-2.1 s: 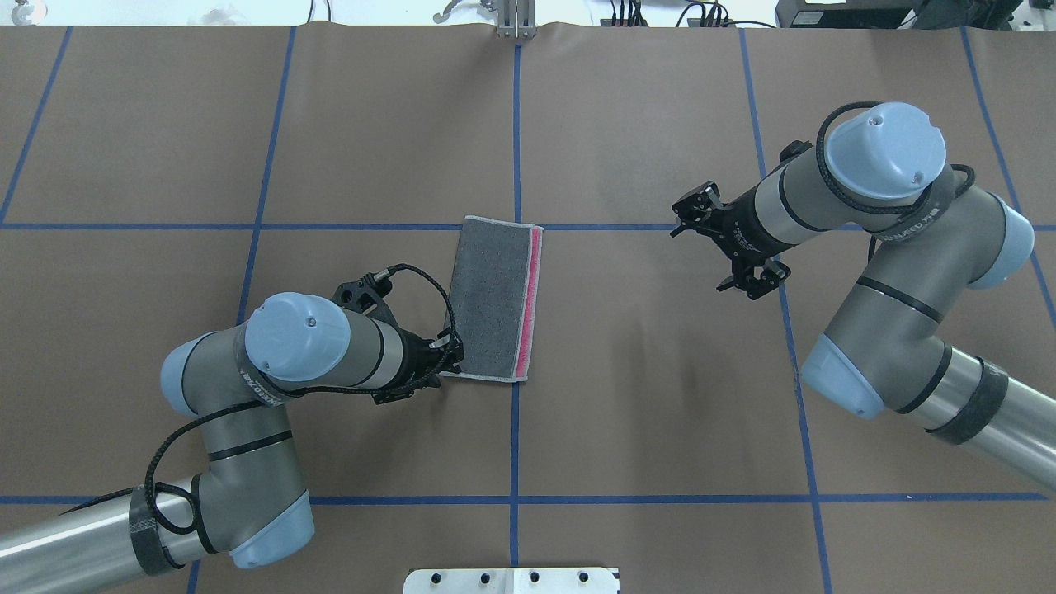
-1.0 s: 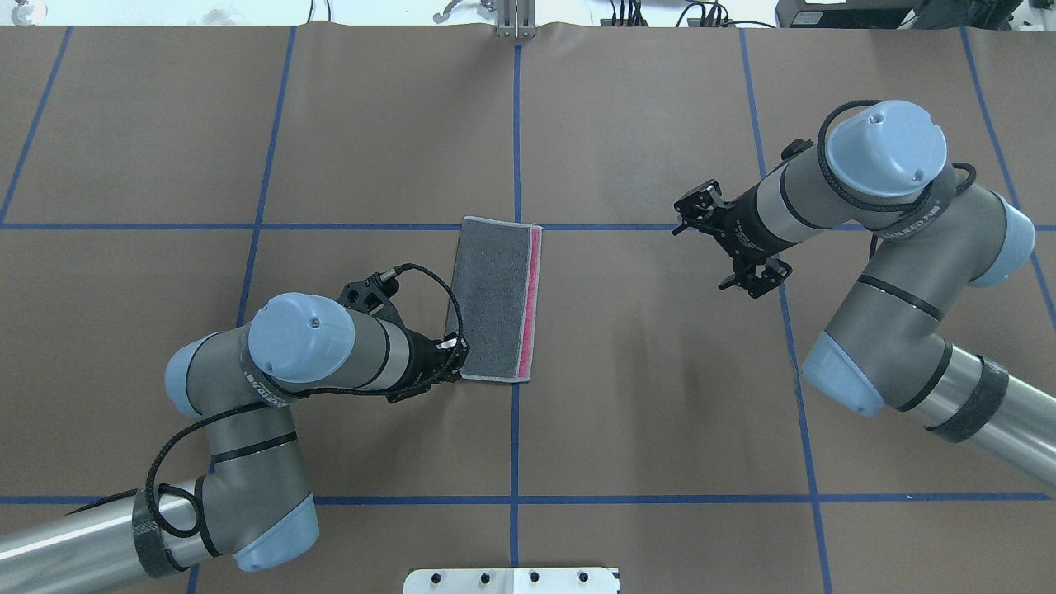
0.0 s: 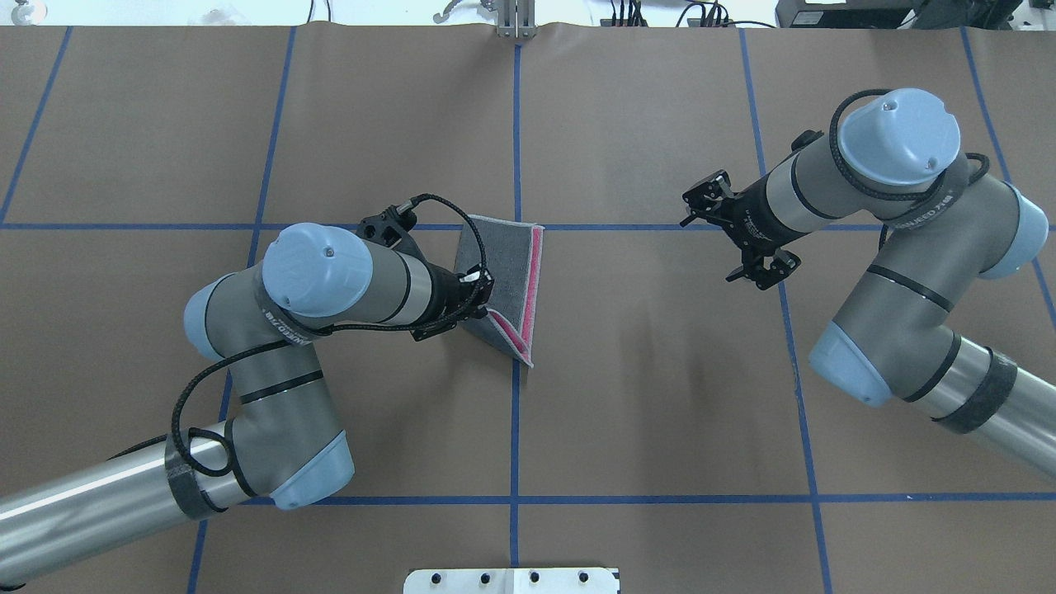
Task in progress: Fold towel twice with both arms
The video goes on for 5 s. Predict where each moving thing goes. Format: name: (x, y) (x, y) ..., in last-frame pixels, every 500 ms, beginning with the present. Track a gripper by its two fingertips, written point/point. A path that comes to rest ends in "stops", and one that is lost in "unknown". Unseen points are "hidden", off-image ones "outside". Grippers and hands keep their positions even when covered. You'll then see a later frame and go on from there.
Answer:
gray and pink towel: (498, 284) (499, 274) (500, 265) (498, 258) (498, 252) stops
robot's left gripper: (482, 311)/(482, 311) (491, 263)/(491, 262) (489, 233)/(490, 233) (488, 213)/(488, 213) (490, 206)/(491, 206) (492, 199)/(493, 199) (477, 185)/(508, 157) (447, 199)/(491, 159) (382, 234)/(428, 197) (375, 239)/(420, 202) (375, 240)/(421, 203)
robot's right gripper: (686, 225)/(728, 275) (693, 222)/(737, 270) (696, 224)/(739, 271) (696, 226)/(740, 272) (693, 225)/(736, 271) (692, 225)/(735, 271) (681, 221)/(724, 266) (631, 199)/(674, 246) (569, 195)/(612, 239) (523, 221)/(566, 253) (519, 222)/(555, 246)

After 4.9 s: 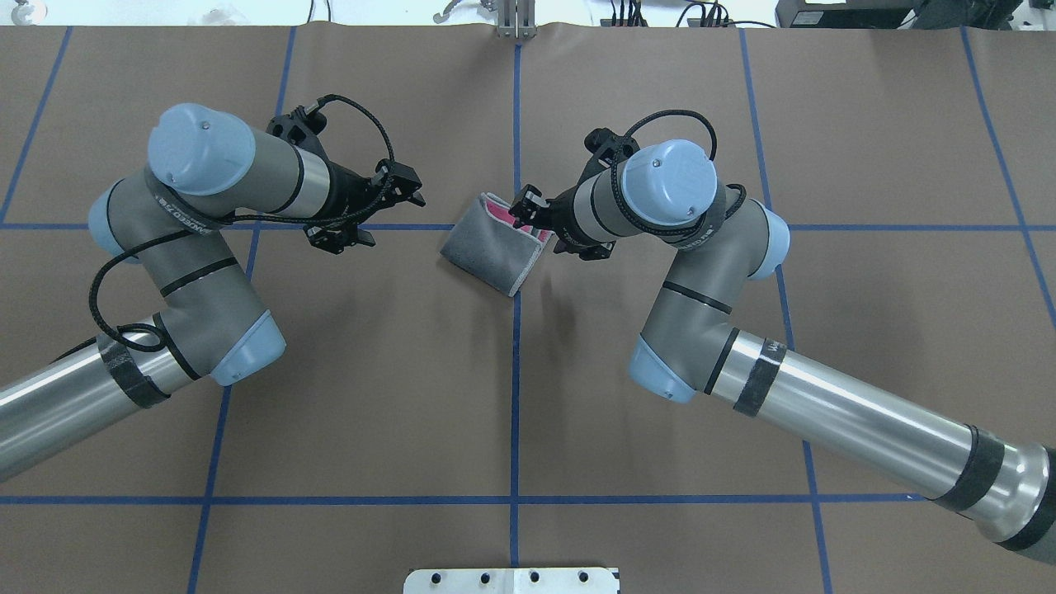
robot's right gripper: (519, 223)/(556, 246) (517, 219)/(551, 245) (512, 221)/(543, 246) (518, 224)/(549, 249) (519, 224)/(547, 248) (518, 225)/(544, 246) (526, 232)/(532, 238) stops

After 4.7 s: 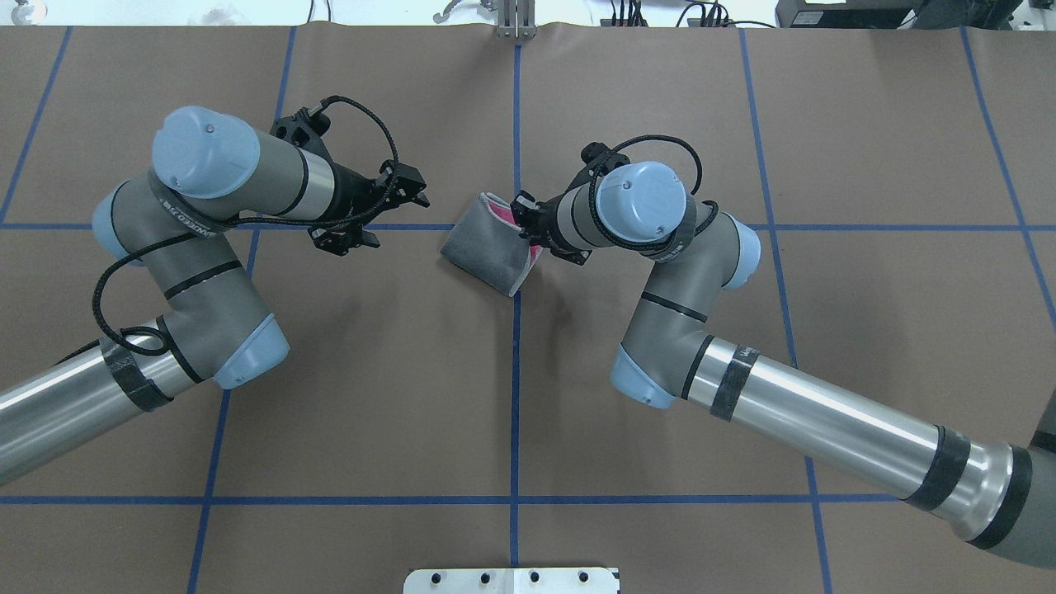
gray and pink towel: (493, 244) (493, 243) (493, 242) (499, 236) (502, 234) (503, 233) stops
robot's left gripper: (379, 241)/(425, 203) (380, 241)/(426, 204) (380, 242)/(426, 205) (380, 242)/(426, 205) (381, 241)/(427, 204) (387, 241)/(433, 204) (398, 236)/(444, 199) (441, 225)/(485, 188) (464, 223)/(491, 199) (484, 230)/(484, 230) (483, 233)/(483, 233)
robot's right gripper: (524, 232)/(533, 240) (528, 235)/(532, 239) (529, 234)/(530, 235) (534, 211)/(535, 212) (537, 207)/(538, 208) (538, 207)/(539, 208) (541, 207)/(542, 208) stops

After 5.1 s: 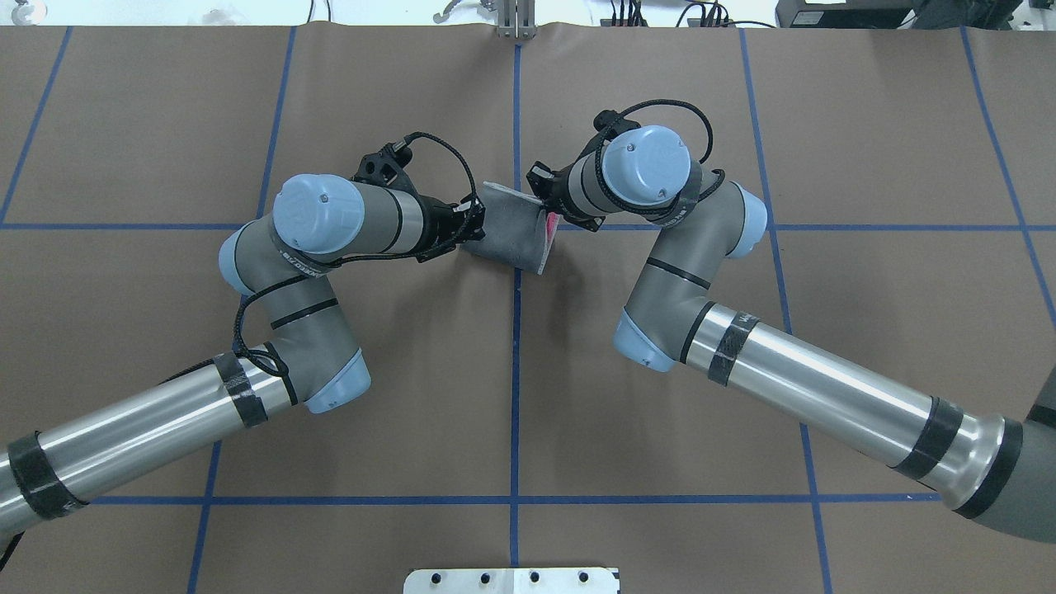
robot's left gripper: (481, 233)/(481, 233) (476, 232)/(476, 232) (472, 231)/(472, 231) (470, 231)/(470, 231) (469, 232)/(469, 232) (468, 228)/(468, 228) (437, 194)/(437, 194) (287, 164)/(298, 155) (97, 180)/(148, 169) outside/(10, 180) outside
robot's right gripper: (546, 205)/(547, 206) (546, 205)/(547, 206) (547, 204)/(549, 205) (550, 201)/(551, 202) (554, 196)/(556, 198) (546, 170)/(583, 200) (592, 146)/(636, 180) (724, 136)/(773, 158) (866, 131)/(921, 136) (971, 123)/(1031, 119) (1016, 136)/outside

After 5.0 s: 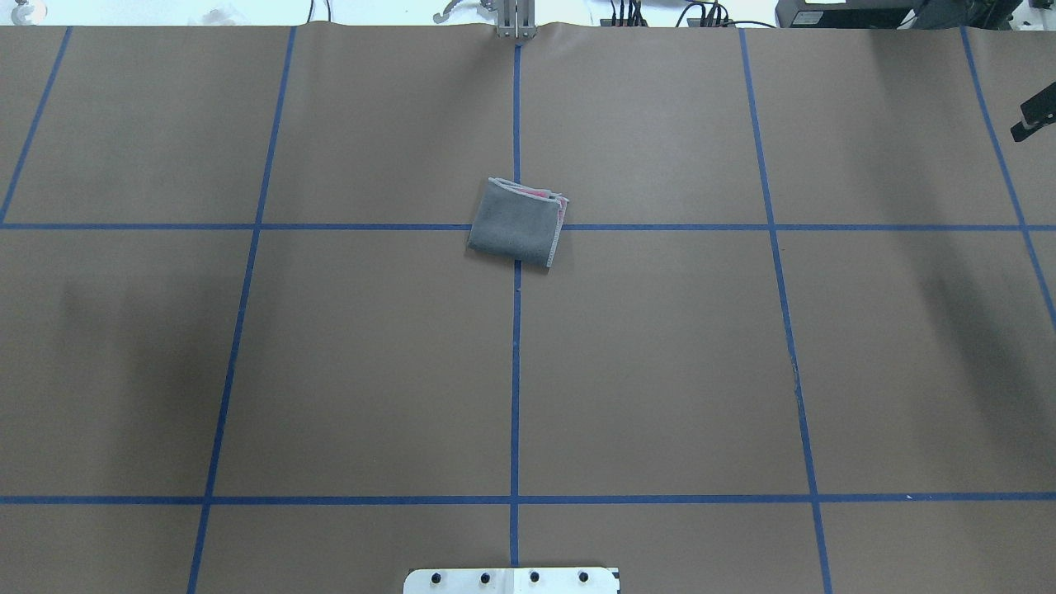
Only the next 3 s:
robot's right gripper: (1016, 136)/outside (1040, 177)/outside (1027, 181)/outside (1030, 187)/outside (1034, 195)/outside (1039, 199)/outside (1054, 220)/outside

